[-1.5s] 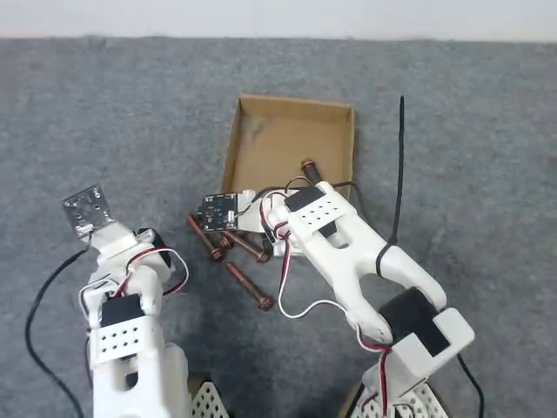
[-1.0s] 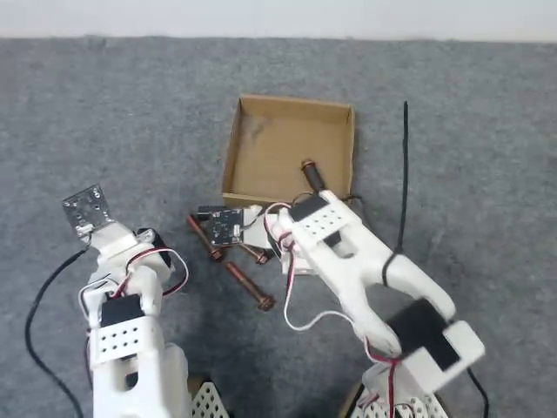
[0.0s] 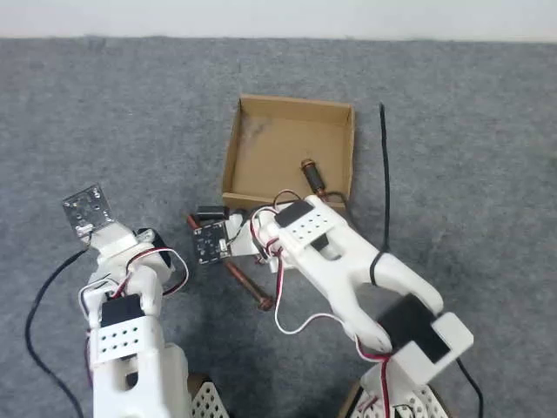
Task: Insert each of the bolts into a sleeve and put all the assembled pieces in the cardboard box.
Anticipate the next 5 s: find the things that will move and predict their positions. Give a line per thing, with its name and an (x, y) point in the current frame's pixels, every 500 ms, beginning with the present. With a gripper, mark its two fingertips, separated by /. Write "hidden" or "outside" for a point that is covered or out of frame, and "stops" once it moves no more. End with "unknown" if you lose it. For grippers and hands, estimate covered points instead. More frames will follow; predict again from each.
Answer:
right gripper: (283, 256)/(279, 240) (293, 250)/(291, 234) (303, 243)/(302, 227) (368, 234)/(379, 229) (395, 235)/(410, 234) (395, 242)/(410, 242) (392, 247)/(408, 245) stops

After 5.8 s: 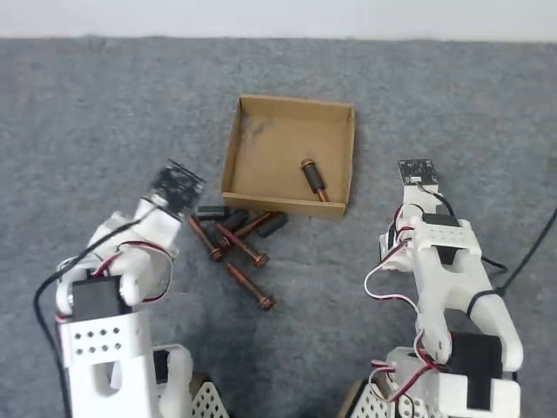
copper bolt: (251, 286) (251, 286) (251, 286) (251, 286) (251, 286) (251, 286) (251, 286) hidden (235, 287) stops
left gripper: (157, 251)/(162, 254) (199, 259)/(203, 266) (222, 253)/(225, 273) (235, 267)/(234, 300) (240, 271)/(238, 303) (245, 275)/(243, 305) (249, 279)/(247, 301) (252, 283)/(250, 293) (239, 278)/(245, 285) (235, 275)/(244, 281) (237, 274)/(247, 280)
right gripper: (391, 245)/(406, 243) (413, 244)/(428, 246) stops

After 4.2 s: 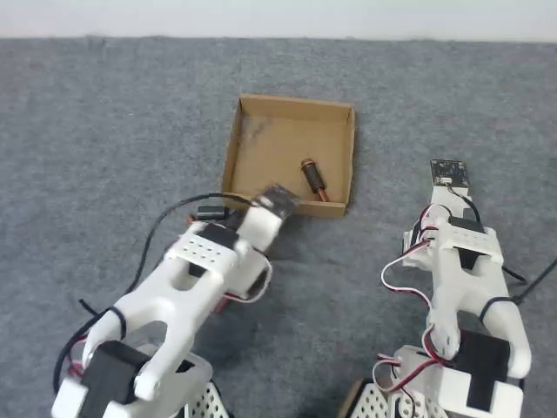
black sleeve: hidden hidden hidden hidden hidden hidden hidden (386, 158) (353, 122) (315, 125) (280, 159)
copper bolt: (235, 287) (237, 287) (239, 286) (241, 285) (235, 281) hidden hidden (156, 211) stops
left gripper: (233, 276)/(243, 282) (236, 275)/(245, 281) (238, 274)/(248, 279) (241, 273)/(251, 278) (235, 269)/(245, 274) (208, 246)/(218, 248) (178, 227)/(188, 226) (155, 210)/(166, 208) stops
right gripper: (413, 243)/(429, 245) (413, 243)/(429, 245) (413, 243)/(429, 245) (413, 243)/(429, 245) (413, 243)/(429, 245) (413, 243)/(429, 245) (400, 219)/(415, 218) (383, 176)/(398, 173) (346, 128)/(362, 123) (307, 131)/(324, 125) (271, 166)/(289, 159)

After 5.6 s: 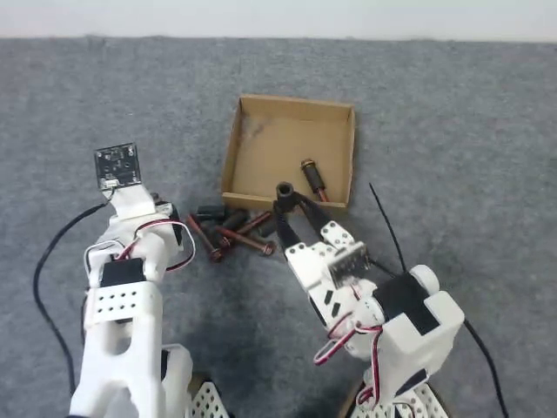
black sleeve: (285, 195) (292, 204) (296, 200) (297, 199) (296, 201) (296, 202) hidden hidden hidden (293, 202) (294, 202)
copper bolt: (156, 211) (156, 211) (179, 169) (215, 146) (255, 141) (276, 145) (292, 153) (297, 171) (295, 186) (294, 192) (294, 195)
left gripper: (151, 208)/(163, 206) (151, 208)/(163, 206) (172, 167)/(185, 163) (209, 146)/(222, 144) (248, 139)/(263, 140) (268, 142)/(283, 146) (284, 150)/(298, 155) (289, 168)/(303, 174) (287, 183)/(301, 189) (285, 186)/(300, 193) (285, 186)/(316, 198)
right gripper: (276, 203)/(295, 195) (282, 210)/(302, 201) stops

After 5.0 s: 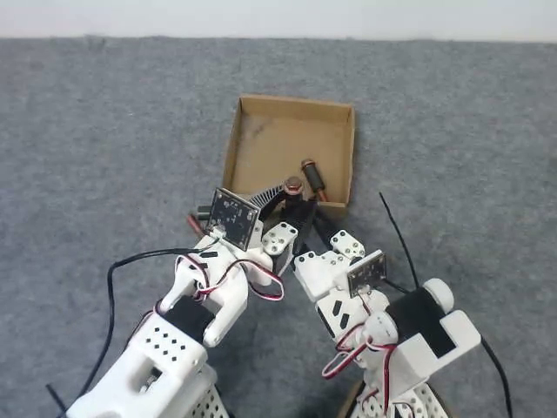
black sleeve: (294, 202) (290, 203) (293, 200) (297, 200) (298, 200) (298, 200) (298, 200) (298, 200) (300, 182) (302, 160) (305, 138)
copper bolt: (294, 195) (291, 206) (296, 205) (299, 203) (299, 203) (299, 203) (299, 203) (299, 203) (301, 186) (304, 164) (306, 143)
left gripper: (285, 186)/(316, 198) (267, 174)/(295, 183) (284, 178)/(310, 190) (278, 159)/(303, 171) (246, 174)/(256, 178) (186, 186)/(193, 185) (158, 187)/(165, 187) (153, 201)/(159, 201) (153, 213)/(159, 213) (154, 223)/(159, 223) (154, 233)/(159, 233)
right gripper: (285, 209)/(305, 201) (284, 209)/(301, 200) (286, 208)/(305, 199) (288, 206)/(307, 198) (289, 206)/(307, 198) (289, 206)/(307, 198) (289, 206)/(307, 198) (289, 206)/(307, 198) (291, 188)/(309, 180) (293, 166)/(311, 158) (296, 143)/(313, 137)

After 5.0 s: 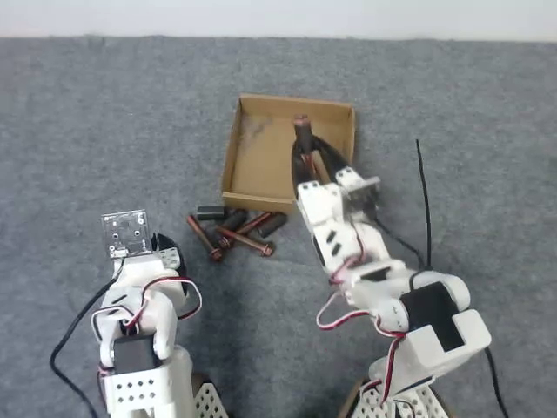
black sleeve: (305, 138) (299, 144) (294, 151) (298, 150) (312, 146) (299, 160) (295, 152) (298, 171) hidden hidden (338, 174)
copper bolt: (306, 143) (301, 150) (296, 157) (300, 156) (314, 153) (301, 166) (297, 158) (299, 176) hidden hidden (338, 179)
right gripper: (296, 143)/(313, 137) (291, 150)/(308, 144) (286, 158)/(303, 152) (290, 157)/(307, 150) (304, 153)/(321, 148) (292, 167)/(308, 161) (286, 160)/(304, 153) (291, 178)/(308, 172) (293, 181)/(317, 172) (285, 192)/(305, 184) (274, 230)/(289, 214)

